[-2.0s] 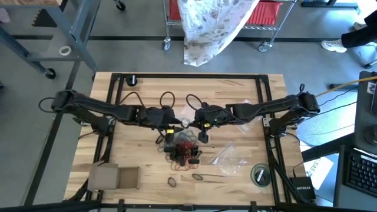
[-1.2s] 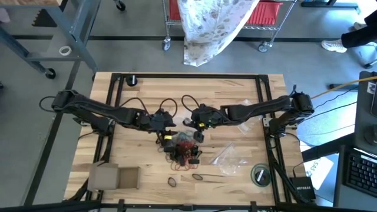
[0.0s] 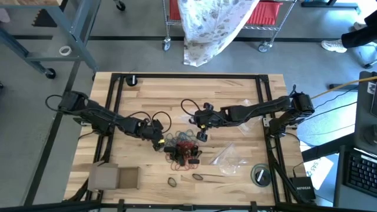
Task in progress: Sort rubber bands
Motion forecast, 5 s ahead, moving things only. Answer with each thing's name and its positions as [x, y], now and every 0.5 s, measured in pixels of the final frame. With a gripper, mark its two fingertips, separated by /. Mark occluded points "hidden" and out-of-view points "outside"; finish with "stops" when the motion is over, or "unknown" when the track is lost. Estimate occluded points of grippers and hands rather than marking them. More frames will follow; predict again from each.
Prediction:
clear plastic bag: [187, 120] [186, 122] [186, 135] [186, 137] [185, 135] [185, 130] [186, 131] stops
robot's left gripper: [159, 134]/[161, 137] [176, 129]/[176, 129] [186, 122]/[186, 122] [186, 126]/[186, 126] [185, 132]/[185, 132] [183, 127]/[183, 127] [182, 125]/[183, 131] [179, 135]/[179, 142] [175, 148]/[176, 154] [174, 148]/[175, 152] [176, 149]/[176, 149]
robot's right gripper: [193, 123]/[193, 123] [192, 126]/[192, 126] [188, 130]/[188, 130] [186, 134]/[186, 134] [186, 133]/[186, 133] [186, 130]/[186, 129] [186, 129]/[186, 129] [192, 123]/[192, 123] stops

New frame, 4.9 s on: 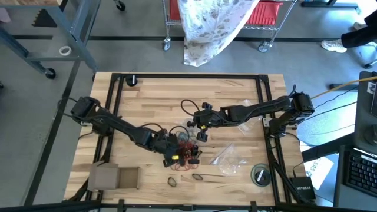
black rubber band bundle: hidden hidden [169, 150] [169, 150] [169, 150] [169, 150] [169, 150] hidden hidden hidden [177, 131]
robot's left gripper: [175, 150]/[175, 150] [187, 124]/[187, 124] [191, 126]/[191, 126] [187, 122]/[187, 122] [183, 125]/[183, 125] [185, 125]/[186, 131] [184, 128]/[185, 134] [169, 147]/[170, 152] [166, 144]/[166, 149] [168, 144]/[168, 144] [178, 132]/[178, 132]

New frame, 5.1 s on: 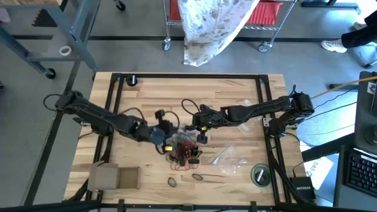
black rubber band bundle: [177, 131] [190, 128] [188, 128] [186, 127] hidden hidden hidden hidden hidden hidden hidden
robot's left gripper: [179, 128]/[179, 128] [186, 126]/[186, 126] [183, 124]/[183, 125] [178, 137]/[179, 144] [179, 143]/[179, 148] [179, 144]/[180, 148] [181, 146]/[181, 146] [184, 136]/[184, 136] [188, 126]/[188, 126] [180, 146]/[180, 149] [179, 143]/[180, 147]

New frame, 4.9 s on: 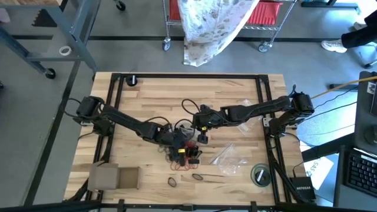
black rubber band bundle: hidden hidden [174, 157] [174, 157] [174, 157] [174, 157] [174, 157] hidden hidden [193, 129] [191, 136]
robot's left gripper: [179, 142]/[180, 146] [181, 145]/[181, 145] [186, 140]/[186, 140] [189, 124]/[189, 124] [186, 129]/[186, 129] [182, 127]/[183, 133] [172, 152]/[172, 159] [173, 157]/[172, 162] [177, 157]/[177, 158] [190, 127]/[190, 128] [188, 131]/[188, 131]

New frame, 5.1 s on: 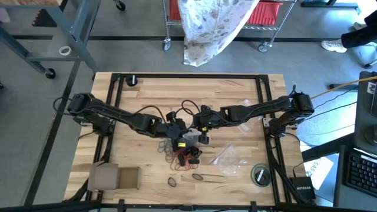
black rubber band bundle: [181, 160] [181, 160] hidden hidden hidden hidden hidden hidden hidden [190, 148] [195, 138]
robot's left gripper: [187, 131]/[187, 131] [186, 127]/[187, 133] [182, 148]/[181, 154] [183, 157]/[181, 162] [182, 159]/[181, 160] [183, 161]/[183, 161] [181, 159]/[179, 162] [182, 157]/[179, 160] [185, 158]/[185, 159] [187, 154]/[187, 154] [192, 127]/[192, 127]

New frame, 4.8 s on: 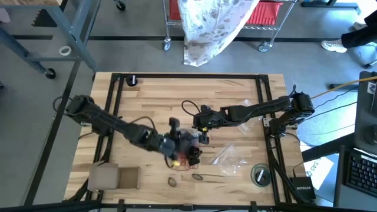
black rubber band bundle: [188, 153] [188, 153] [188, 153] [188, 153] [188, 153] [188, 153] hidden hidden hidden hidden [196, 126]
robot's left gripper: [189, 135]/[189, 135] [191, 132]/[191, 132] [187, 131]/[187, 131] [186, 128]/[187, 135] [182, 138]/[182, 145] [186, 145]/[185, 152] [189, 149]/[190, 156] [188, 147]/[189, 152] [190, 150]/[190, 150] [191, 131]/[191, 131] [194, 124]/[194, 124]
robot's right gripper: [193, 127]/[193, 127] [193, 127]/[193, 127] [193, 127]/[193, 127] [190, 127]/[190, 127] [192, 125]/[192, 125] [193, 124]/[193, 124] [197, 118]/[197, 118] stops

